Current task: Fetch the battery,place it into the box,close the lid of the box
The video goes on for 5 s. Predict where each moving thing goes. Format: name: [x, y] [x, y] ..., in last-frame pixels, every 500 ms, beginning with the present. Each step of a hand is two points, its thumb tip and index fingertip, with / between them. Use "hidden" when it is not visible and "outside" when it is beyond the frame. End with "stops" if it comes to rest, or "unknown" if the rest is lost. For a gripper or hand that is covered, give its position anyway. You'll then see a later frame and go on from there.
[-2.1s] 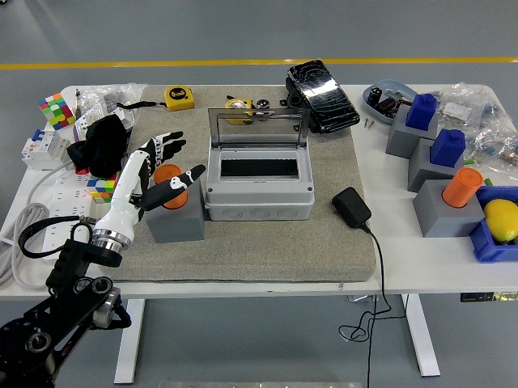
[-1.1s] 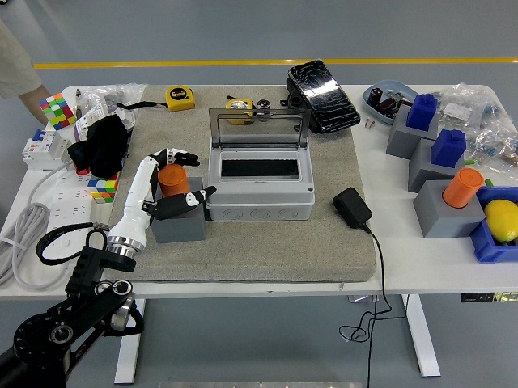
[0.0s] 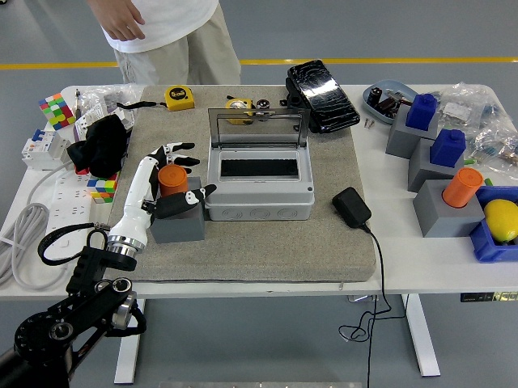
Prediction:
orange cylinder battery: [173, 187] [174, 187] [173, 186] [212, 156] [257, 147] [284, 158] [272, 160] [270, 168] [274, 173] stops
tinted transparent box lid: [259, 127] [259, 127] [259, 127] [259, 127] [259, 127] [259, 127] [259, 127] [259, 128] [259, 130] [259, 130] [259, 138]
white and black robot hand: [215, 187]/[193, 145] [215, 183]/[197, 158] [202, 163]/[190, 170] [246, 148]/[232, 146] [285, 159]/[277, 142] [300, 183]/[302, 153] [290, 180]/[296, 148] [300, 179]/[312, 130] [309, 153]/[311, 104] [311, 119]/[299, 82] [312, 125]/[291, 118]
human hand on the left: [143, 23]/[143, 37] [175, 12]/[172, 26] [140, 20]/[138, 30] [170, 17]/[168, 23] [181, 22]/[178, 27] [171, 28]/[167, 34] [173, 28]/[169, 34] [173, 27]/[168, 33] [175, 29]/[169, 35] [177, 31]/[171, 37] [178, 32]/[172, 38]
human hand on the right: outside [358, 17]/[357, 30] [305, 59]/[308, 74] [299, 114]/[312, 140] [297, 132]/[313, 165] [295, 131]/[312, 164] [295, 131]/[312, 164] [295, 131]/[312, 165] [296, 135]/[312, 165] [298, 140]/[312, 165] [299, 139]/[312, 164]

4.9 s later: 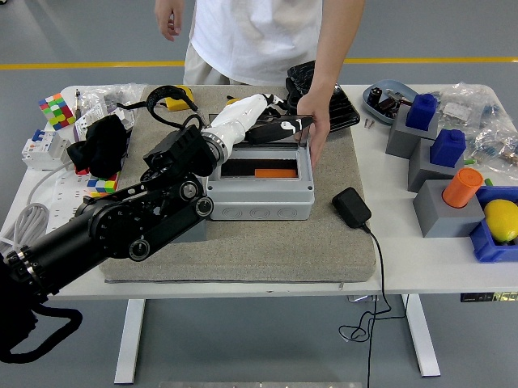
tinted transparent box lid: [259, 132] [259, 161] stops
white and black robot hand: [312, 120]/[293, 112] [311, 149]/[285, 141] [303, 124]/[285, 120] [207, 92]/[222, 94] [112, 91]/[143, 98] [87, 95]/[108, 101] [75, 95]/[87, 99] [67, 93]/[79, 97] [63, 91]/[77, 96] stops
human hand on the left: [178, 32]/[172, 39] [176, 32]/[172, 37] [145, 19]/[143, 22] outside outside outside outside outside outside outside outside
human hand on the right: [299, 140]/[312, 164] [298, 137]/[312, 164] [291, 113]/[307, 126] outside outside outside outside outside outside outside outside

